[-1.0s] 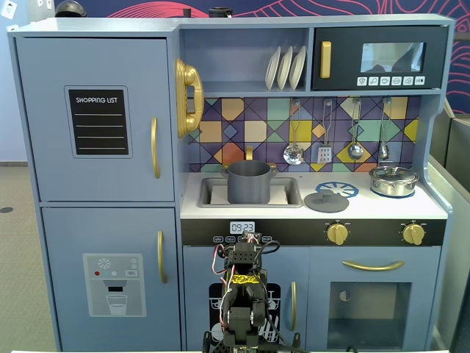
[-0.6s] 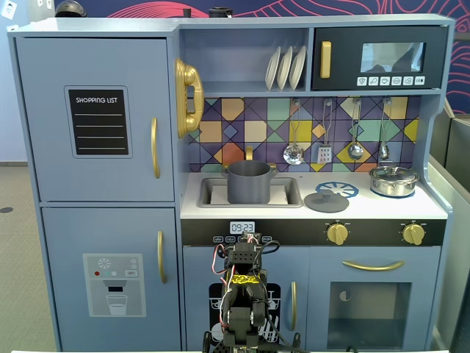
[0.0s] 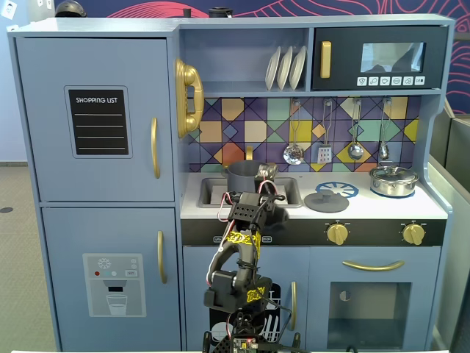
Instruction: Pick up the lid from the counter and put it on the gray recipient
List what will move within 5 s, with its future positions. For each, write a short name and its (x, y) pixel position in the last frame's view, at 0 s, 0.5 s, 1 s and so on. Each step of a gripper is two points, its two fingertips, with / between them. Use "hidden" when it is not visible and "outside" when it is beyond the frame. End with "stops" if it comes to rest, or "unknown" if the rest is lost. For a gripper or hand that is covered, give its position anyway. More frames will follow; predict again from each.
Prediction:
gray round lid: (327, 201) (327, 201) (327, 201) (327, 201) (327, 201) (327, 200) (327, 198) (289, 167) (262, 160) (253, 164) (249, 167)
black robot gripper: (285, 216)/(272, 214) (322, 201)/(308, 204) (332, 199)/(316, 200) (333, 198)/(320, 198) (334, 196)/(323, 197) (333, 194)/(325, 194) (332, 190)/(323, 191) (295, 160)/(286, 161) (266, 155)/(258, 155) (256, 159)/(248, 159) (253, 163)/(245, 163)

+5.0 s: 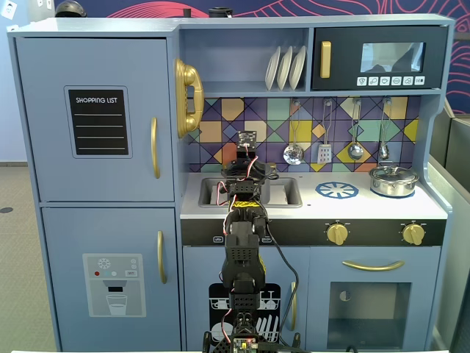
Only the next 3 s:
black robot gripper: (253, 163)/(245, 163) (255, 163)/(245, 163) (258, 162)/(244, 163) (258, 164)/(244, 164) (250, 219)/(238, 219) (250, 259)/(245, 259) (250, 259)/(245, 259)

